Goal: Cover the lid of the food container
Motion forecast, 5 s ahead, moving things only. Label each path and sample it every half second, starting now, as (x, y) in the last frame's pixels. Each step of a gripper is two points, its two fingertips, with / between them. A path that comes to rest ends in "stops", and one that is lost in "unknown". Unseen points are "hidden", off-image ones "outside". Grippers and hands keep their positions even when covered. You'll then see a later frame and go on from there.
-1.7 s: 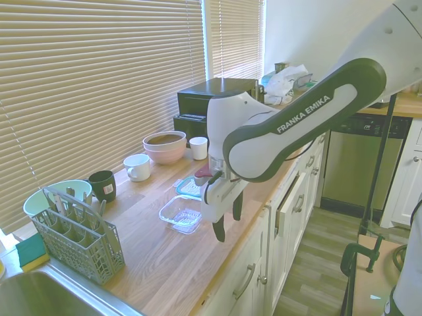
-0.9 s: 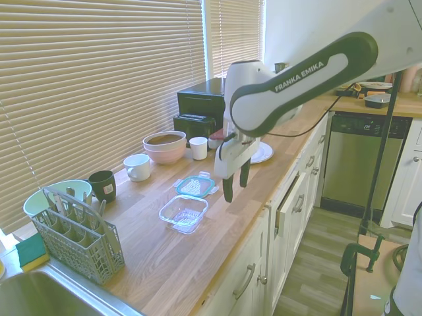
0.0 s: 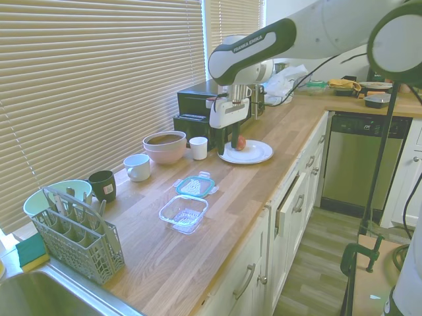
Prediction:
clear lid with teal rim: (195, 186) (195, 186) (195, 186) (195, 186) (195, 186) (195, 186) (194, 187) (192, 188) (191, 189) (189, 191) (188, 192)
gripper: (234, 147)/(222, 154) (223, 146)/(213, 152) (217, 152)/(207, 157) (214, 166)/(203, 171) (214, 168)/(203, 172) (211, 174)/(200, 178) (205, 176)/(194, 179) (203, 177)/(192, 180) (202, 178)/(193, 181) (201, 180)/(197, 181) (199, 181)/(199, 181)

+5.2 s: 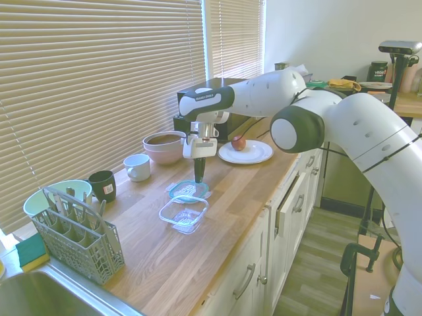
clear lid with teal rim: (188, 192) (189, 184) (197, 177) (209, 178) (211, 182) (208, 183) (202, 177) (197, 176) (193, 183) (190, 193) (186, 202)
gripper: (199, 181)/(199, 181) (199, 170)/(199, 170) (205, 157)/(205, 157) (213, 155)/(213, 155) (215, 163)/(215, 163) (210, 162)/(210, 162) (206, 156)/(206, 156) (200, 156)/(200, 156) (188, 166)/(188, 166) (180, 183)/(180, 183) (176, 204)/(176, 204)

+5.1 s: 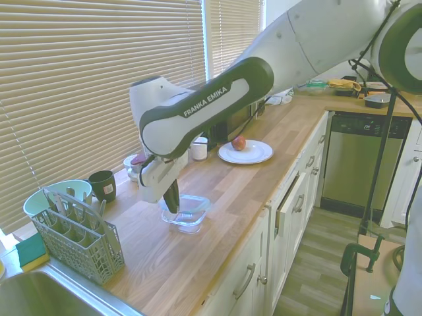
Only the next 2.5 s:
clear lid with teal rim: (185, 205) (187, 204) (189, 199) (190, 196) stops
clear glass food container: (186, 214) (187, 209) (189, 204) (191, 201) stops
gripper: (175, 208)/(175, 208) (177, 211)/(177, 211) (180, 208)/(180, 208) (180, 203)/(180, 203) (180, 202)/(180, 202) (185, 187)/(180, 194)

